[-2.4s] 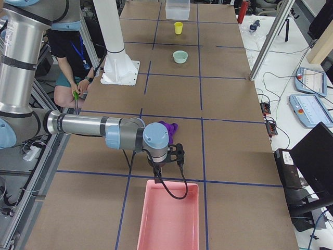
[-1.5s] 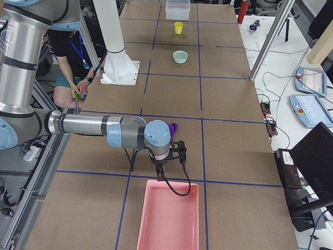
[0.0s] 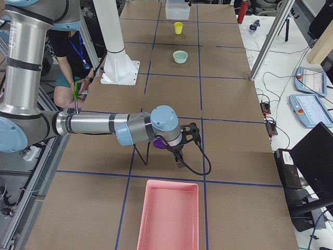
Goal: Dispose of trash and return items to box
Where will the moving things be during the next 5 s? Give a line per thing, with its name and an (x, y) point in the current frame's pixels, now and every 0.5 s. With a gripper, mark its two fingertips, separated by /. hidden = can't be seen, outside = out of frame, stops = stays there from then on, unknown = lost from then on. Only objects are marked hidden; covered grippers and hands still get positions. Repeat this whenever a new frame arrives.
yellow cup: (178, 28) (178, 28) (178, 28) (178, 28) (178, 27) (176, 22) (179, 9) (180, 1) (178, 3) (177, 4) (179, 7)
robot's left gripper: (195, 3)/(190, 7) (188, 13)/(186, 17) (183, 21)/(181, 24) (180, 24)/(179, 27) (179, 26)/(179, 26) (178, 19)/(178, 19) (181, 5)/(180, 5) outside outside (178, 5)/(178, 5) (178, 6)/(175, 8)

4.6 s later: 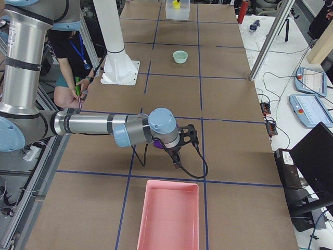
yellow cup: (176, 4) (180, 7) (183, 9) hidden hidden hidden (184, 9) stops
pale green bowl: (180, 57) (180, 57) (180, 57) (180, 57) (180, 57) (180, 57) (182, 51) (186, 39) (189, 27) (191, 20) hidden
green-handled rod tool: (79, 94) (79, 94) (79, 94) (78, 96) (77, 98) (70, 99) (67, 100) (69, 100) (71, 101) stops
robot's left gripper: (178, 6)/(178, 6) (178, 6)/(175, 8) (185, 1)/(181, 4) (191, 8)/(189, 11) (189, 29)/(189, 32) (182, 42)/(183, 45) (176, 52)/(177, 56) (177, 54)/(177, 54) (188, 30)/(188, 30) outside outside
robot's right gripper: (175, 146)/(180, 164) (175, 146)/(180, 164) (175, 146)/(180, 164) (175, 147)/(180, 164) (175, 147)/(179, 165) (177, 139)/(181, 157) (177, 134)/(182, 151) stops

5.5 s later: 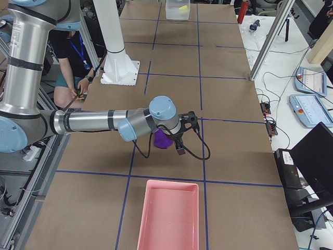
purple cloth: (164, 134) (164, 134) (164, 134) (164, 134) (164, 134) (164, 134) (164, 134) (171, 151) (179, 170) (180, 189) (172, 209)
robot's left gripper: outside (177, 3)/(176, 4) (180, 3)/(175, 7) outside/(182, 3) outside outside outside outside outside outside outside
robot's right gripper: (178, 135)/(183, 151) (178, 135)/(183, 152) (181, 130)/(188, 146) (184, 118)/(189, 133) (178, 111)/(181, 125) (170, 117)/(173, 129) (168, 126)/(169, 128) (176, 135)/(177, 135) (186, 152)/(187, 153) (174, 178)/(179, 184) (174, 164)/(178, 183)

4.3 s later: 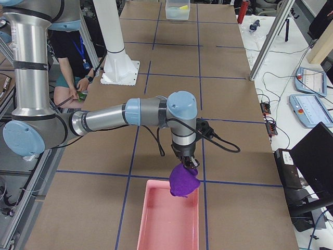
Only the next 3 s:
purple cloth: (184, 181) (176, 200) (170, 214) stops
robot's right gripper: (182, 173)/(183, 174) (172, 172)/(177, 187) (175, 160)/(178, 180) (173, 162)/(175, 181) (174, 161)/(177, 179) stops

